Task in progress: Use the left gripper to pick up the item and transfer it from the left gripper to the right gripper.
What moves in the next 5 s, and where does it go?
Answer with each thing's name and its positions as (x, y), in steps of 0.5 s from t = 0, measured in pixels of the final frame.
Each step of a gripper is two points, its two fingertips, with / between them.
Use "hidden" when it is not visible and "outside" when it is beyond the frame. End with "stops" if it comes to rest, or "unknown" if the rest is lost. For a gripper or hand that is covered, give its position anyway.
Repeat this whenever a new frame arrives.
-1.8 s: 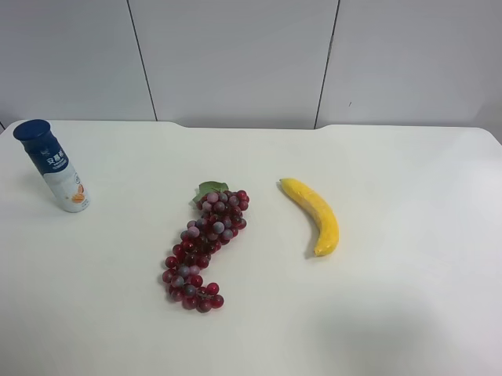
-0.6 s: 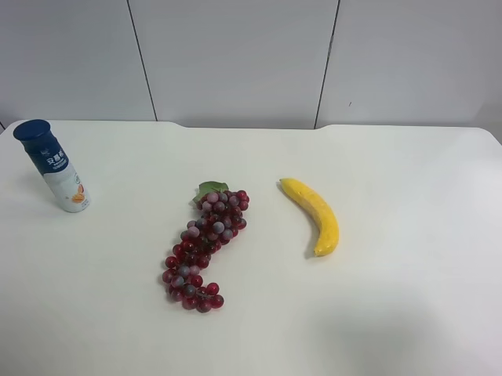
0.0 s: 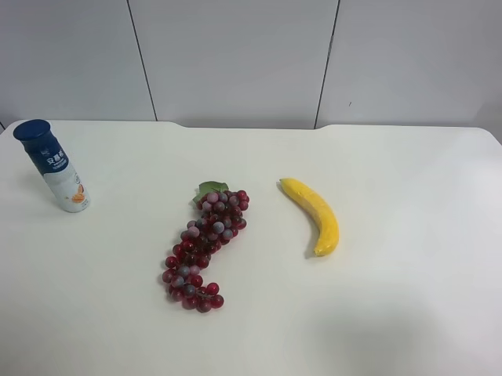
blue and white yogurt bottle: (53, 166) (53, 166) (53, 166) (53, 166) (53, 166) (53, 166) (53, 166) (55, 166) (55, 166) (48, 150) (100, 141)
left gripper: outside outside (21, 96)/(1, 82) (40, 117)/(4, 103) (59, 138)/(6, 124) (76, 155)/(10, 142) (81, 161)/(18, 149) (72, 163)/(27, 153) (62, 161)/(31, 154) (52, 142)/(19, 135) (104, 128)/(70, 128)

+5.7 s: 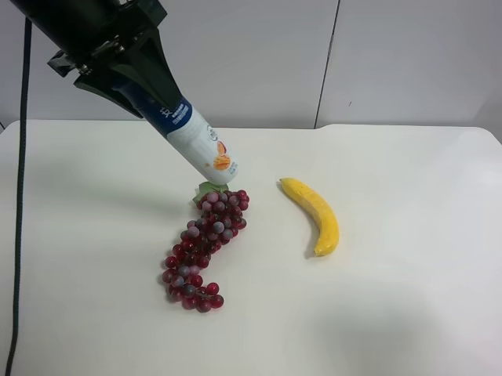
blue and white yogurt bottle: (176, 128) (213, 128) (250, 128) (286, 143) (287, 139) (289, 136) (291, 134) stops
left gripper: (177, 107)/(144, 118) (211, 101)/(178, 119) (246, 96)/(212, 121) (282, 112)/(243, 135) (285, 108)/(245, 132) (287, 106)/(246, 130) (288, 104)/(247, 128) (289, 102)/(248, 128) (291, 100)/(249, 128) (296, 92)/(245, 122) (305, 81)/(238, 113)
right gripper: outside outside outside outside outside outside (322, 188)/(357, 112) (313, 187)/(342, 117) (303, 185)/(328, 123) (300, 185)/(322, 127) (301, 184)/(323, 129)

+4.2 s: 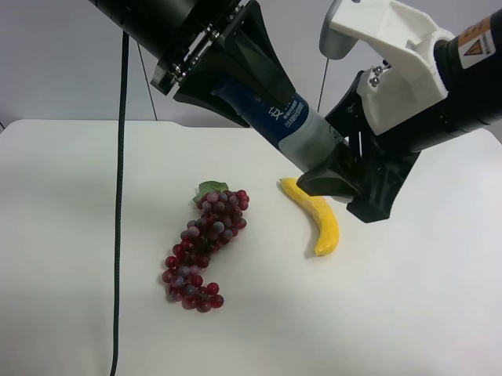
left gripper: (291, 99)/(249, 128) (300, 88)/(242, 119) (308, 76)/(235, 110) (309, 61)/(224, 100) (237, 28)/(190, 78) (215, 17)/(169, 74) outside outside outside outside outside

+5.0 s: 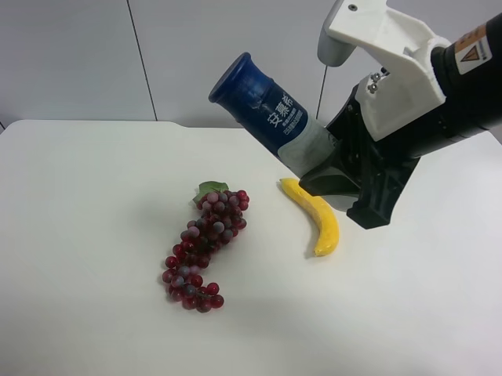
blue and white yogurt bottle: (292, 132) (292, 132) (292, 132) (330, 133) (385, 126) (403, 130) (383, 145) (359, 141) (341, 148) (336, 159) (335, 164)
right gripper: (300, 185)/(322, 132) (300, 185)/(322, 132) (300, 185)/(324, 132) (332, 181)/(359, 138) (378, 167)/(408, 137) (392, 164)/(424, 143) (376, 175)/(407, 158) (354, 167)/(381, 154) (338, 170)/(360, 158) (333, 180)/(355, 168) (330, 180)/(359, 166)

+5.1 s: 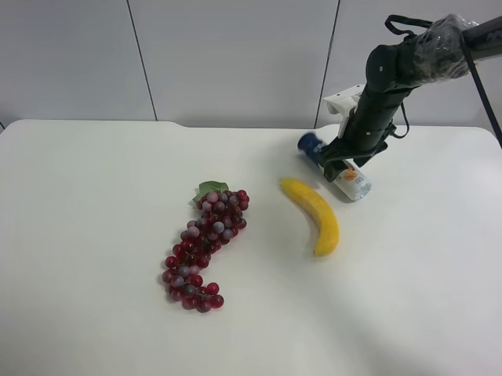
right gripper: (329, 180)/(360, 166) (325, 182)/(364, 163) (332, 167)/(375, 146) (360, 131)/(412, 108) (404, 88)/(473, 64) (467, 147)/(498, 129) outside outside outside outside outside

